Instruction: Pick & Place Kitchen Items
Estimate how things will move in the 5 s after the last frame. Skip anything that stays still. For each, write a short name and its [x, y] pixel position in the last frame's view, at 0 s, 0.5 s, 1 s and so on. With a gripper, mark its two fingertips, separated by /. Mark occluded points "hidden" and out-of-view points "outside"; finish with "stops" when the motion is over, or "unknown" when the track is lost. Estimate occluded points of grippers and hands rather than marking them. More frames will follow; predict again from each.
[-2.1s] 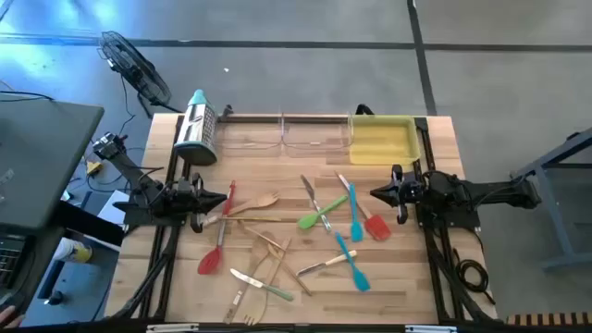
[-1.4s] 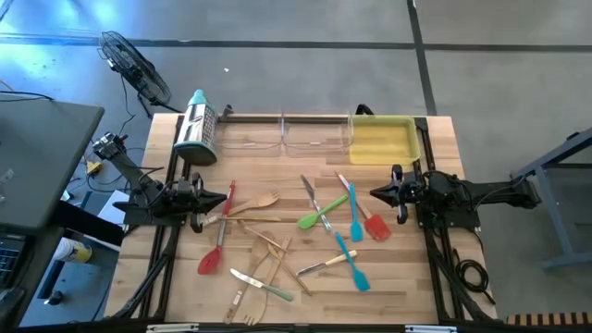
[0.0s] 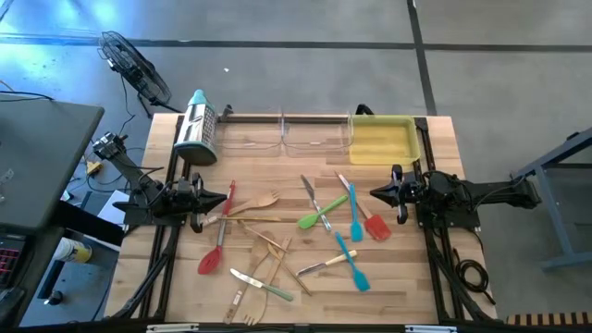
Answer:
robot's left gripper: [227, 198]/[227, 198] [227, 198]/[227, 198] [227, 198]/[227, 198] [222, 196]/[222, 196] [206, 165]/[206, 165] [208, 173]/[208, 173] [207, 171]/[207, 174] [199, 143]/[204, 149] [200, 140]/[205, 152] [212, 179]/[214, 193] [217, 185]/[219, 198]
robot's right gripper: [370, 192]/[370, 192] [370, 192]/[370, 192] [373, 187]/[373, 187] [382, 180]/[382, 180] [447, 151]/[446, 149] [358, 152]/[358, 150] [333, 166]/[333, 165] stops

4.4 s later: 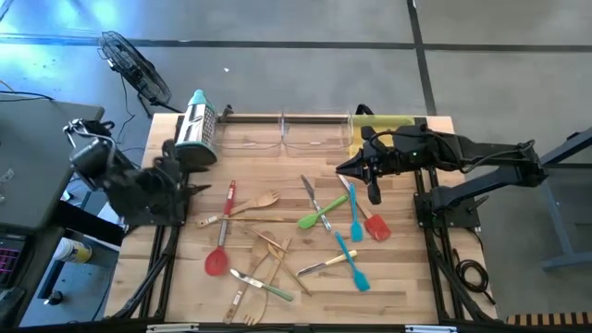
robot's left gripper: [211, 173]/[213, 187] [216, 184]/[218, 197] [231, 193]/[233, 205] [230, 197]/[231, 209] [231, 216]/[230, 226] [239, 220]/[239, 231] [241, 216]/[240, 226] [237, 217]/[238, 228] [234, 216]/[234, 227] [235, 215]/[235, 225] [235, 220]/[235, 222]
robot's right gripper: [336, 172]/[336, 170] [336, 171]/[336, 169] [336, 178]/[336, 176] [331, 208]/[331, 207] [342, 240]/[341, 239] [353, 261]/[353, 259] [353, 260]/[353, 258] [354, 260]/[353, 259] [351, 260]/[351, 258] [349, 256]/[348, 254] [348, 255]/[348, 253]

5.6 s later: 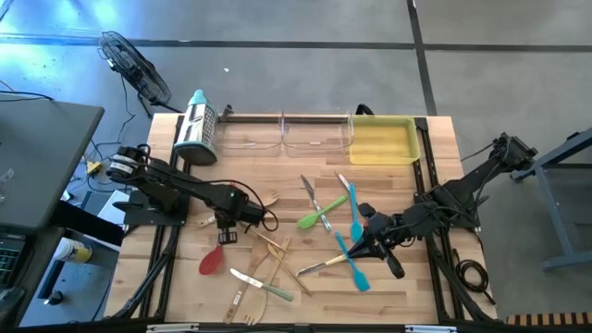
wooden chopstick: [246, 217] [248, 201] [254, 149] [256, 132] [257, 115] [257, 103] [259, 101] [280, 105] [318, 117] [334, 115] [340, 116]
robot's left gripper: [225, 220]/[225, 221] [241, 190]/[241, 191] [245, 144]/[245, 145] [241, 120]/[241, 121] [238, 105]/[239, 106] [240, 108]/[240, 109] [234, 104]/[234, 105] [267, 114]/[267, 115] [315, 133]/[314, 134] [330, 135]/[329, 136] [334, 132]/[333, 134]
robot's right gripper: [350, 257]/[349, 255] [350, 257]/[349, 255] [351, 255]/[350, 253] [348, 222]/[348, 221] [355, 210]/[355, 210] [359, 198]/[359, 198] [359, 190]/[359, 190] [358, 187]/[358, 187] [360, 157]/[360, 156] [348, 142]/[354, 126] [338, 136]/[344, 119]

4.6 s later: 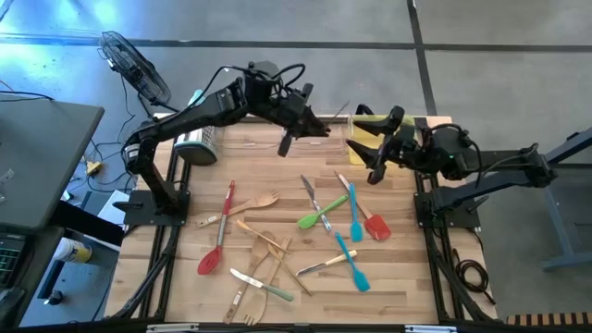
wooden chopstick: [337, 115] [340, 116] [344, 117] [348, 118] [347, 118] [346, 117] [345, 117] [348, 119] [369, 127] [377, 127] [381, 131]
robot's left gripper: [331, 133]/[330, 135] [335, 134]/[335, 135] [337, 137]/[337, 139] [337, 136]/[337, 138] [337, 136]/[337, 138] [337, 136]/[337, 138] [336, 139]/[335, 140] [336, 127]/[336, 136] [319, 131]/[320, 146] [297, 142]/[297, 157] [283, 150]/[283, 164]
robot's right gripper: [346, 141]/[352, 124] [335, 136]/[340, 119] [333, 134]/[338, 117] [335, 126]/[338, 120] [335, 123]/[336, 122] [335, 121]/[335, 120] [334, 123]/[334, 123] [336, 126]/[336, 126] [363, 131]/[364, 130] [385, 127]/[385, 126] [387, 131]/[387, 130]

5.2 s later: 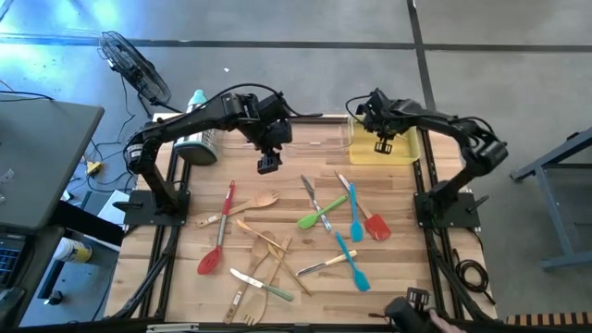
robot's left gripper: [281, 151]/[281, 165] [281, 151]/[281, 165] [282, 150]/[282, 164] [283, 150]/[284, 163] [277, 153]/[277, 166] [254, 157]/[257, 170] [252, 179]/[259, 191] [244, 207]/[254, 218] [223, 241]/[236, 251] [211, 247]/[227, 254] [201, 239]/[214, 247]
robot's right gripper: [385, 133]/[385, 132] [385, 139]/[385, 138] [384, 141]/[385, 139] [387, 134]/[392, 127] [373, 136]/[379, 130] [369, 154]/[370, 148] [369, 155]/[369, 148] [367, 156]/[367, 149] [360, 162]/[359, 156] [344, 184]/[343, 179] [342, 230]/[339, 222]

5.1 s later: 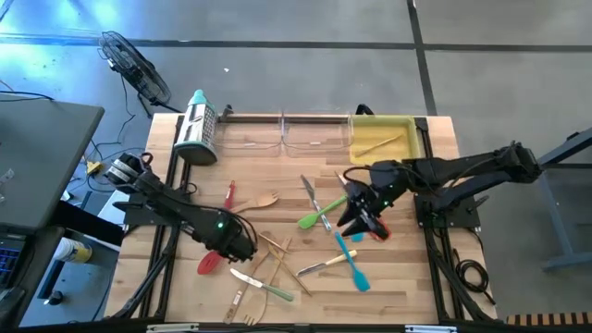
red spoon: [218, 233] [218, 233] [218, 233] [224, 235] [226, 236] [228, 236] [230, 236] [231, 237] [239, 228] [249, 207] [279, 192]
robot's left gripper: [206, 240]/[220, 248] [213, 239]/[225, 247] [215, 236]/[227, 244] [219, 240]/[231, 247] [220, 237]/[232, 244] [219, 240]/[225, 243] [220, 240]/[223, 241] [225, 238]/[228, 240] [233, 230]/[235, 231] [240, 208]/[242, 210] [275, 188]/[277, 190]
robot's right gripper: [341, 233]/[337, 225] [342, 234]/[337, 226] [346, 233]/[340, 225] [347, 232]/[341, 225] [347, 232]/[341, 224] [347, 232]/[341, 225] [346, 232]/[341, 224] [347, 232]/[341, 224] [347, 232]/[341, 224] [342, 227]/[336, 217] [327, 183]/[325, 171]

